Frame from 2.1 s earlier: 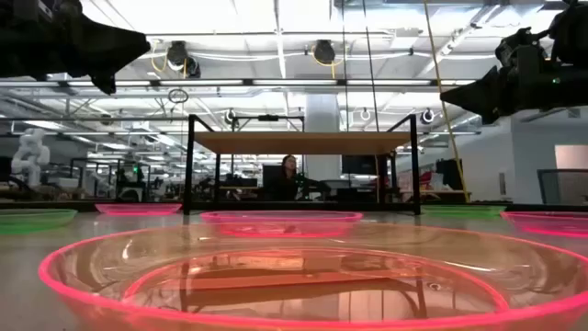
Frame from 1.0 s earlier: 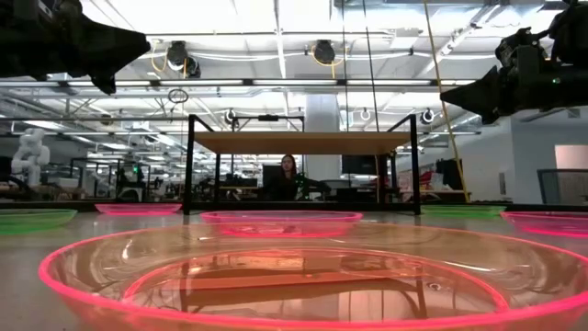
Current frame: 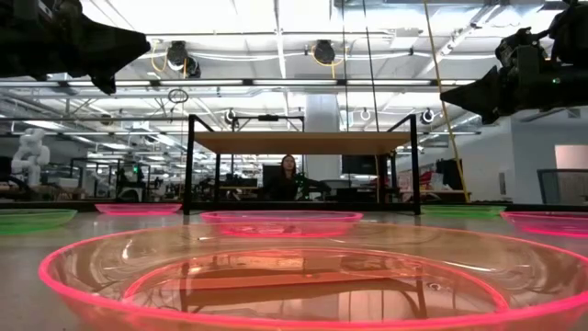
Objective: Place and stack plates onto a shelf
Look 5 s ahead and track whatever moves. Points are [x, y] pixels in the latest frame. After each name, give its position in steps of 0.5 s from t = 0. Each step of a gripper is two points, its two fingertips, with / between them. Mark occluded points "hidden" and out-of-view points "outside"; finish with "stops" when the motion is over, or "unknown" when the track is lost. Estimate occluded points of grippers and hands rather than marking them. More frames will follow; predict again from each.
robot's right gripper: [441, 110]/[441, 111] [441, 110]/[441, 111] [441, 110]/[441, 111] [441, 104]/[441, 104] [441, 100]/[441, 100] [439, 94]/[439, 95] [428, 106]/[428, 106] [423, 93]/[423, 93] [422, 103]/[422, 103] [441, 138]/[440, 136] [448, 180]/[446, 175]

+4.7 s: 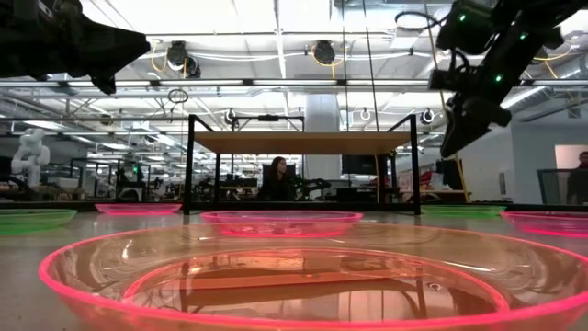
robot's right gripper: [442, 158]/[440, 156] [447, 179]/[447, 173] [455, 199]/[452, 193] [448, 194]/[450, 189] [435, 188]/[438, 184] [450, 206]/[453, 201] [448, 204]/[450, 199] [461, 211]/[464, 205] [462, 207]/[462, 206] [450, 173]/[450, 173] [444, 156]/[444, 156]

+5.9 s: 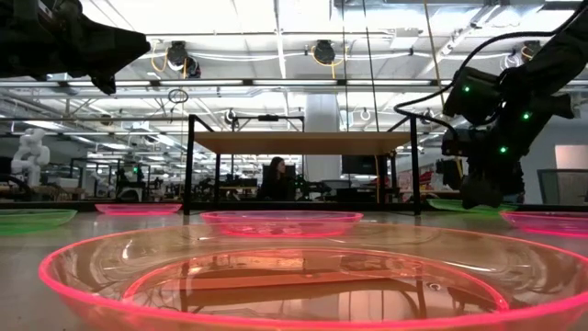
green plastic plate: [472, 208] [471, 206] [459, 190] [444, 171] [416, 113] [380, 87] [356, 108] [351, 118] [347, 127] [346, 134] [347, 134]
robot's right gripper: [463, 206]/[467, 194] [467, 209]/[469, 203] [464, 204]/[464, 204] [441, 159]/[441, 159] [419, 83]/[419, 83] [382, 75]/[382, 75] [356, 109]/[356, 109] [354, 128]/[354, 128] [356, 130]/[357, 128] [353, 128]/[354, 124] [363, 134]/[363, 133]

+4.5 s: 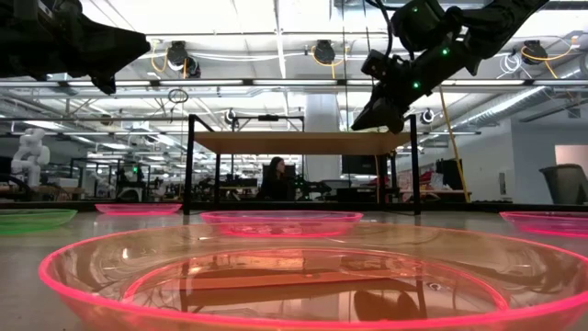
green plastic plate: [346, 134] [347, 134] [348, 133] [348, 130] [348, 127] [345, 125] [338, 124] hidden hidden hidden hidden
robot's right gripper: [353, 128]/[354, 124] [363, 134]/[363, 133] [354, 127]/[354, 127] [344, 120]/[344, 120] [343, 118]/[343, 118] [340, 116]/[340, 116] [335, 128]/[335, 128] [336, 130]/[336, 130] [330, 124]/[331, 122] [342, 50]/[343, 50] [403, 49]/[403, 51]

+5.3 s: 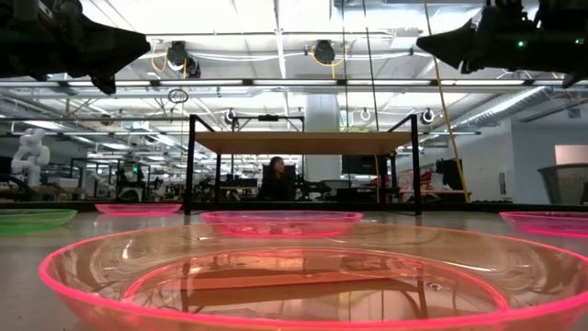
robot's left gripper: [150, 46]/[145, 39] [150, 46]/[145, 39] [150, 45]/[145, 39] [150, 45]/[145, 38] [150, 46]/[145, 39] [150, 46]/[145, 39] [150, 46]/[145, 39] [150, 46]/[145, 39] [150, 46]/[145, 39] [149, 40]/[145, 32] [155, 70]/[157, 65]

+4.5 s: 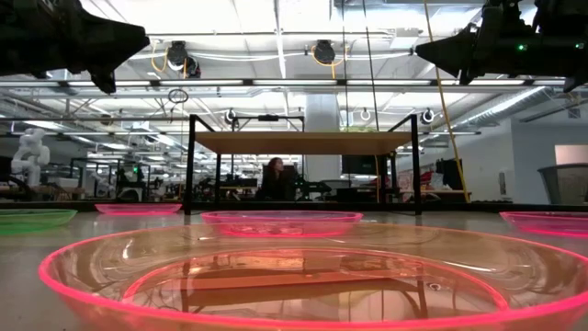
pink plastic plate: [139, 209] [139, 209] [139, 209] [139, 209] [139, 209] [139, 209] [140, 209] [127, 202] [138, 171] [147, 130] [161, 100]
robot's left gripper: [149, 40]/[145, 32] [155, 70]/[157, 65] [144, 127]/[147, 127] [130, 170]/[134, 173] [130, 191]/[132, 195] [131, 206]/[132, 211] [127, 209]/[129, 214] [135, 210]/[135, 210] [152, 169]/[152, 169] [155, 132]/[155, 132] [181, 93]/[181, 93]

